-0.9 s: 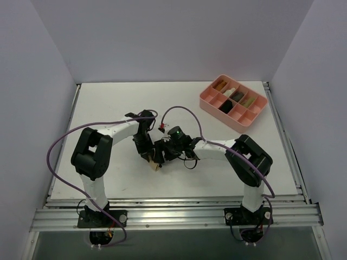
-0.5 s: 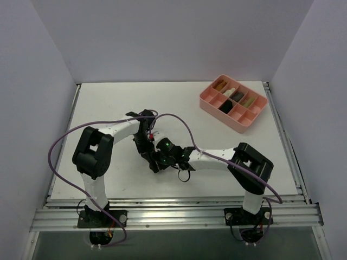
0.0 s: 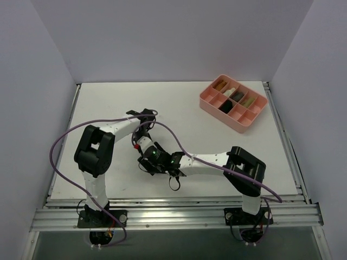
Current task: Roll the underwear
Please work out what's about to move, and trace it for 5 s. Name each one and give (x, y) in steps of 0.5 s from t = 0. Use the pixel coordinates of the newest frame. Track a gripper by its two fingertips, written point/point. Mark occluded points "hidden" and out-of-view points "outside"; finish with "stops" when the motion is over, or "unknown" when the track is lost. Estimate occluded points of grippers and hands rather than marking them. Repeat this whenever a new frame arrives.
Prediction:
robot's left gripper: (150, 161)/(152, 160) (150, 161)/(153, 160) (150, 161)/(153, 160) (146, 159)/(154, 156) (143, 157)/(151, 154) (147, 158)/(155, 154) (150, 158)/(154, 156) stops
robot's right gripper: (149, 166)/(158, 157) (150, 170)/(157, 161) (153, 165)/(156, 162) (154, 166)/(158, 163) (154, 166)/(157, 164) (153, 167)/(156, 165) (154, 167)/(157, 165) (159, 167)/(166, 164) (161, 158)/(170, 156) (156, 161)/(164, 158) (152, 161)/(161, 158)

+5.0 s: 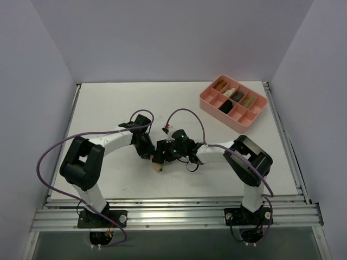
beige rolled underwear: (156, 162) (156, 162) (156, 162) (158, 164) (167, 159) (205, 125) (228, 109) (234, 112) (236, 114) stops
robot's left gripper: (152, 158)/(155, 156) (152, 158)/(155, 156) (150, 158)/(155, 156) (140, 152)/(147, 147) (131, 148)/(138, 142) (135, 151)/(142, 147) (153, 152)/(161, 149) stops
robot's right gripper: (152, 161)/(161, 158) (151, 162)/(158, 160) (154, 161)/(157, 161) (155, 165)/(158, 164) (161, 163)/(164, 163) (188, 119)/(191, 119) (232, 103)/(234, 104) (238, 106)/(241, 108) (237, 112)/(239, 113) (234, 114)/(236, 116) (234, 109)/(241, 113)

